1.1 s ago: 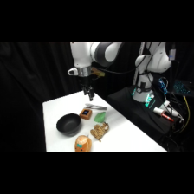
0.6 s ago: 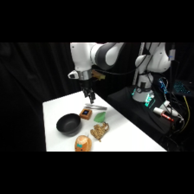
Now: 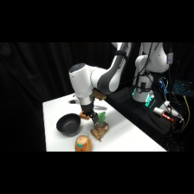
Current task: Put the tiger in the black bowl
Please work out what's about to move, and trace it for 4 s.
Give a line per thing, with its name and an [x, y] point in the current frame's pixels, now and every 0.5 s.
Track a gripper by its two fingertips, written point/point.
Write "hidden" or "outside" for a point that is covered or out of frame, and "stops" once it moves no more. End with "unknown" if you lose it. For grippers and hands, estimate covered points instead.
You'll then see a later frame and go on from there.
striped tiger plush toy: [100, 131] [100, 132] [101, 132] [100, 132] [102, 130] [98, 122] [86, 116] [73, 115] [69, 121]
robot gripper: [96, 124]/[90, 116] [100, 133]/[94, 125] [105, 137]/[99, 130] [105, 136]/[100, 131] [104, 133]/[101, 130] [100, 126]/[98, 123] [88, 119]/[85, 116] [73, 117]/[71, 114] [67, 124]/[66, 121]

